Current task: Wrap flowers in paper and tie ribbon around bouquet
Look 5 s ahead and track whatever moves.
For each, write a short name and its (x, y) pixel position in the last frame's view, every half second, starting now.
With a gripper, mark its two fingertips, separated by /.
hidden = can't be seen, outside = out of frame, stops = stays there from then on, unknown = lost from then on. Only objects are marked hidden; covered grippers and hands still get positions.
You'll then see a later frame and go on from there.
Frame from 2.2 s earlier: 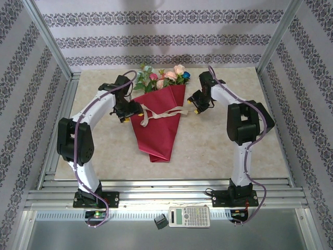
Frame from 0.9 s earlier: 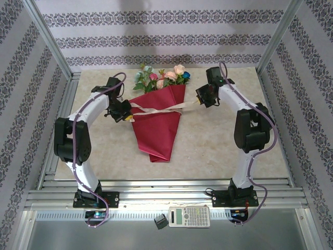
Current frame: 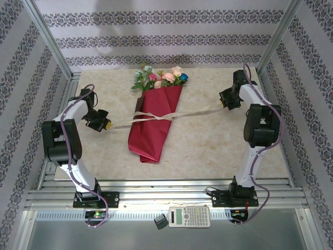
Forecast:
robot's left gripper: (109, 127)/(109, 126) (114, 127)/(121, 116) (124, 121)/(127, 109) (129, 120)/(130, 115) (135, 119)/(135, 119) (136, 119)/(136, 119) (136, 119)/(136, 119) (135, 119)/(135, 119) (126, 116)/(126, 116) (116, 122)/(116, 122) (112, 122)/(112, 122)
robot's right gripper: (222, 104)/(222, 104) (221, 108)/(222, 109) (222, 109)/(222, 109) (222, 109)/(222, 109) (207, 106)/(211, 113) (180, 106)/(181, 113) (182, 110)/(184, 118) (179, 114)/(180, 114) (200, 107)/(200, 107) (221, 113)/(221, 113) (221, 109)/(221, 109)

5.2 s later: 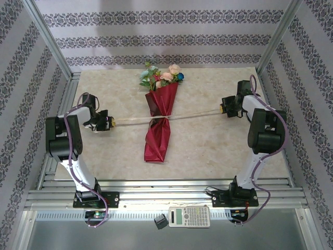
robot's left gripper: (114, 124)/(114, 124) (121, 128)/(123, 117) (144, 126)/(145, 116) (150, 123)/(151, 117) (152, 121)/(152, 120) (152, 120)/(152, 120) (152, 120)/(152, 120) (144, 120)/(144, 120) (135, 120)/(135, 120) stops
robot's right gripper: (221, 109)/(221, 109) (222, 110)/(222, 110) (223, 111)/(223, 112) (223, 112)/(223, 112) (217, 108)/(219, 117) (183, 110)/(185, 119) (181, 113)/(181, 113) (188, 110)/(188, 111) (193, 114)/(193, 114) (197, 113)/(197, 113) (198, 113)/(198, 114)

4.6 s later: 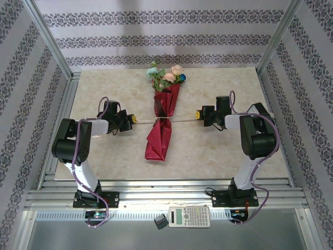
robot's left gripper: (134, 119)/(134, 119) (133, 120)/(133, 120) (132, 120)/(132, 120) (131, 120)/(131, 120) (131, 120)/(131, 120) (140, 107)/(140, 107) (152, 103)/(152, 103) (154, 108)/(154, 108) (154, 109)/(154, 109) (154, 109)/(154, 109) (159, 106)/(159, 106)
robot's right gripper: (197, 114)/(197, 114) (199, 113)/(199, 113) (200, 115)/(200, 115) (201, 115)/(201, 115) (201, 116)/(201, 117) (199, 121)/(199, 121) (197, 125)/(197, 125) (197, 120)/(200, 127) (216, 110)/(220, 116) (222, 110)/(227, 115) (223, 111)/(229, 118)

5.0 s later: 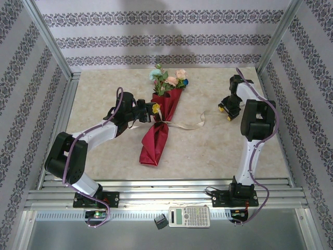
flower bouquet in red paper: (163, 114) (161, 114) (161, 114) (161, 114) (161, 114) (161, 114) (161, 114) (161, 114) (166, 114) (168, 114) (170, 114)
cream ribbon: (168, 122) (166, 122) (167, 123) (168, 124) (168, 124) (168, 124) (168, 124) (168, 124) (175, 122) (175, 117) (176, 112)
robot's left gripper: (159, 106)/(159, 106) (159, 105)/(159, 105) (160, 105)/(160, 105) (160, 105)/(160, 105) (160, 105)/(160, 105) (160, 105)/(160, 105) (161, 105)/(161, 105) (161, 104)/(161, 104) (170, 98)/(170, 98) (173, 105)/(173, 105) (176, 111)/(176, 111)
robot's right gripper: (223, 111)/(229, 118) (224, 115)/(224, 115) (198, 122)/(198, 122) (215, 112)/(221, 118) (217, 117)/(221, 120) (214, 116)/(216, 118) (208, 119)/(214, 124) (210, 120)/(210, 120) (218, 104)/(218, 104) (190, 72)/(191, 72) (163, 57)/(163, 57)

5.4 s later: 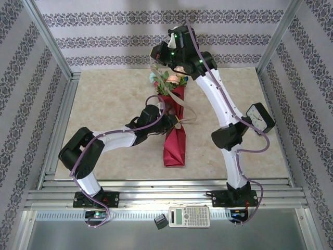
cream ribbon: (176, 108) (167, 110) (164, 115) (167, 117) (168, 119) (166, 121) (165, 120) (165, 120) (165, 120) (166, 122) (166, 124)
robot's left gripper: (178, 120)/(178, 120) (182, 126)/(182, 126) (179, 127)/(179, 127) (181, 128)/(181, 128) (178, 122)/(178, 122) (169, 115)/(169, 115) (166, 110)/(166, 110) (164, 106)/(164, 106) stops
robot's right gripper: (151, 54)/(152, 54) (129, 78)/(129, 78) (120, 122)/(126, 122) (141, 85)/(149, 86) (185, 106)/(192, 109) (142, 139)/(154, 137) (136, 135)/(148, 136) (135, 131)/(147, 133) (144, 134)/(144, 134) (142, 136)/(142, 136) (160, 143)/(160, 143)

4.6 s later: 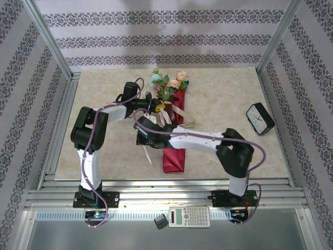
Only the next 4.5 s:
cream ribbon: (166, 122) (166, 124) (167, 125) (169, 123) (172, 124) stops
robot's left gripper: (164, 106)/(164, 106) (166, 107)/(166, 106) (164, 110)/(164, 110) (164, 108)/(164, 108) (164, 109)/(164, 109) (169, 112)/(169, 112) (168, 114)/(168, 114) (168, 114)/(168, 114) (168, 115)/(168, 115) (167, 117)/(167, 117)
robot's right gripper: (142, 137)/(142, 137) (163, 140)/(163, 140) (165, 137)/(165, 137) (171, 134)/(171, 134) (184, 127)/(184, 127) (198, 144)/(203, 147) (180, 112)/(185, 118) (172, 109)/(173, 114) (173, 104)/(173, 104) (172, 99)/(172, 99)

